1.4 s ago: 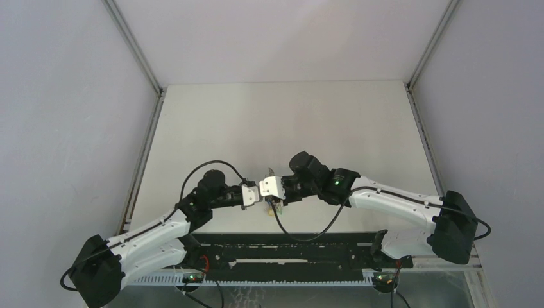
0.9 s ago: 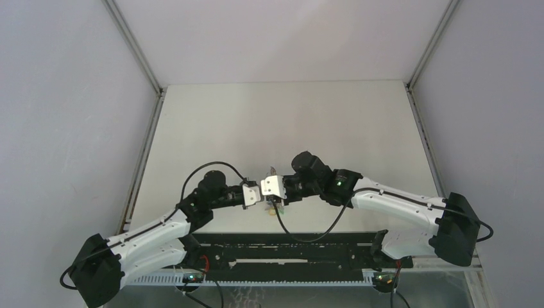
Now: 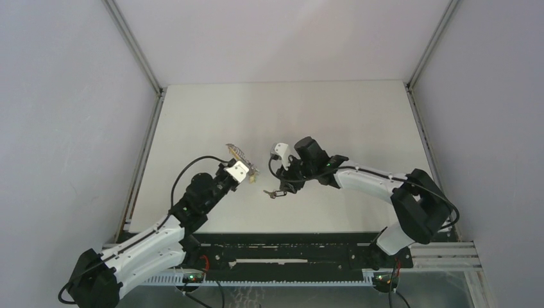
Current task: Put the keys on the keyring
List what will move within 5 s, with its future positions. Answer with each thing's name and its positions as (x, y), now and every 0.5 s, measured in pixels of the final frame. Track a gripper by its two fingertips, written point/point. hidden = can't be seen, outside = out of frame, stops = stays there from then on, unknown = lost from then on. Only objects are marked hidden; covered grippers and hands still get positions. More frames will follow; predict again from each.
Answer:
large keyring with coloured key tags: (242, 162) (241, 160) (239, 159) (238, 158) (238, 158) (240, 159) (247, 163) (266, 173) (270, 179) (272, 184) (271, 185)
key with black tag: (276, 194) (276, 194) (276, 194) (276, 194) (276, 193) (277, 191) (284, 176) (293, 168) hidden hidden hidden
robot's left gripper: (244, 161)/(244, 161) (237, 157)/(237, 157) (237, 156)/(237, 156) (237, 156)/(237, 156) (238, 157)/(238, 157) (238, 157)/(238, 157) (246, 161)/(246, 161) (264, 173)/(264, 173) (269, 182)/(269, 182) stops
robot's right gripper: (280, 188)/(284, 181) (271, 184)/(274, 182) (275, 189)/(278, 188) (275, 193)/(278, 193) (274, 192)/(277, 191) (276, 191)/(277, 191) (286, 173)/(287, 173) (295, 166)/(295, 166) (286, 176)/(286, 176) (280, 184)/(280, 184) (277, 183)/(277, 183)

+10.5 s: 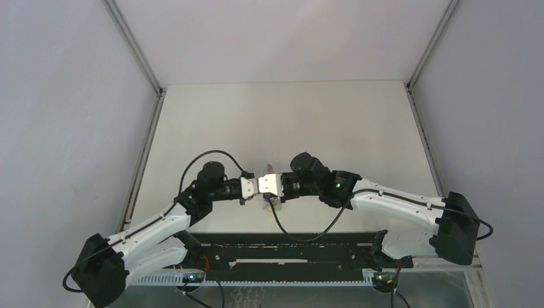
large keyring with coloured key tags: (272, 187) (272, 187) (271, 189) (269, 187) (269, 185) (270, 184) (271, 181) (270, 173) (271, 173) stops
robot's left gripper: (271, 189)/(271, 189) (271, 189)/(271, 189) (270, 191)/(270, 191) (269, 188)/(269, 188) (269, 184)/(269, 184) (270, 182)/(270, 182) (270, 180)/(270, 180) (270, 172)/(270, 172) (269, 173)/(269, 173) stops
robot's right gripper: (271, 188)/(271, 187) (271, 187)/(271, 186) (266, 190)/(266, 190) (264, 188)/(264, 187) (266, 183)/(266, 183) (268, 180)/(268, 180) (271, 179)/(271, 178) (280, 186)/(280, 182) (288, 179)/(289, 172) (279, 179)/(279, 175) (274, 177)/(274, 175)

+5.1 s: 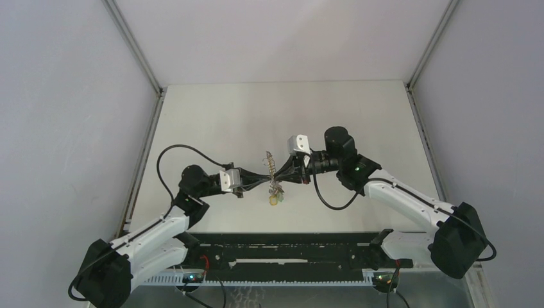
large keyring with coloured key tags: (273, 177) (274, 179) (274, 180) (281, 176) (284, 192) (280, 214) (282, 222) (282, 225) (284, 220) (287, 208) (291, 189)
key with black tag: (277, 181) (279, 184) (280, 185) (285, 184) (289, 199) (284, 215) (285, 221) (286, 222) (285, 220) (286, 212) (292, 192)
robot's left gripper: (271, 177)/(271, 177) (272, 179)/(272, 179) (272, 180)/(272, 180) (271, 177)/(272, 183) (275, 182)/(276, 188) (272, 176)/(274, 180) (259, 167)/(262, 170) (253, 164)/(257, 167) (253, 164)/(257, 167) (249, 162)/(253, 164) (254, 164)/(258, 166)
robot's right gripper: (274, 177)/(274, 175) (273, 178)/(273, 176) (271, 178)/(271, 177) (281, 172)/(281, 172) (283, 178)/(283, 178) (290, 186)/(291, 182) (284, 203)/(286, 188) (292, 213)/(297, 204) (290, 212)/(296, 206) (295, 187)/(296, 187) (297, 165)/(298, 165)

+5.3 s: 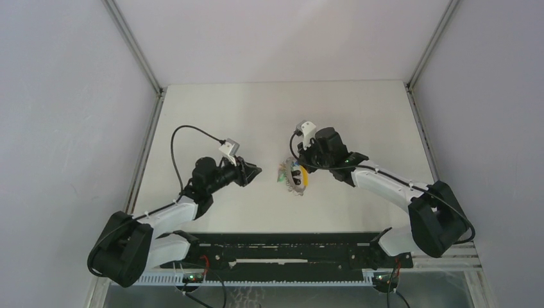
large keyring with coloured key tags: (294, 175) (293, 175) (296, 173) (298, 172) (299, 170) (299, 162) (295, 167) (292, 176) stops
key with black tag: (297, 179) (295, 184) (292, 181) (292, 181) (293, 181) (289, 175) (286, 180) (282, 186) stops
robot's left gripper: (257, 166)/(260, 168) (246, 160)/(251, 161) (242, 164)/(248, 166) (247, 172)/(252, 173) (248, 171)/(253, 173) (248, 169)/(253, 171) (255, 168)/(260, 171) (264, 162)/(268, 165) (274, 160)/(277, 163) stops
robot's right gripper: (297, 162)/(298, 161) (297, 155)/(297, 155) (302, 165)/(308, 159) (305, 164)/(312, 160) (307, 161)/(308, 160) (312, 142)/(312, 142) (305, 152)/(305, 152) (298, 160)/(299, 159) (293, 160)/(294, 159) stops

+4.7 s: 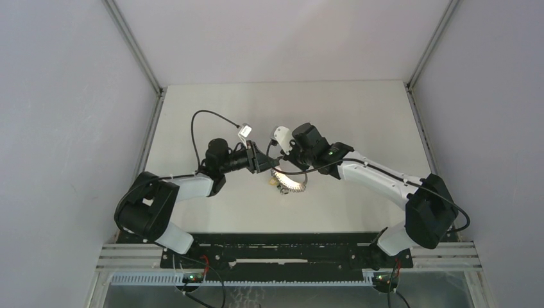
large keyring with coloured key tags: (289, 176) (288, 174) (282, 175) (276, 176) (276, 176) (276, 176) (278, 176) (283, 178) stops
robot's left gripper: (277, 162)/(279, 163) (274, 158)/(279, 160) (261, 149)/(269, 151) (256, 157)/(266, 158) (247, 160)/(257, 161) (247, 160)/(257, 161) (245, 163)/(255, 164) (249, 171)/(258, 171) (246, 169)/(256, 170) (245, 169)/(255, 170) (251, 172)/(261, 174)
robot's right gripper: (293, 160)/(293, 159) (292, 158)/(292, 157) (287, 156)/(288, 156) (286, 163)/(288, 159) (282, 185)/(285, 177) (280, 188)/(284, 177) (279, 183)/(280, 179) (288, 185)/(293, 178) (274, 194)/(285, 184) (276, 201)/(288, 194) (305, 200)/(317, 194)

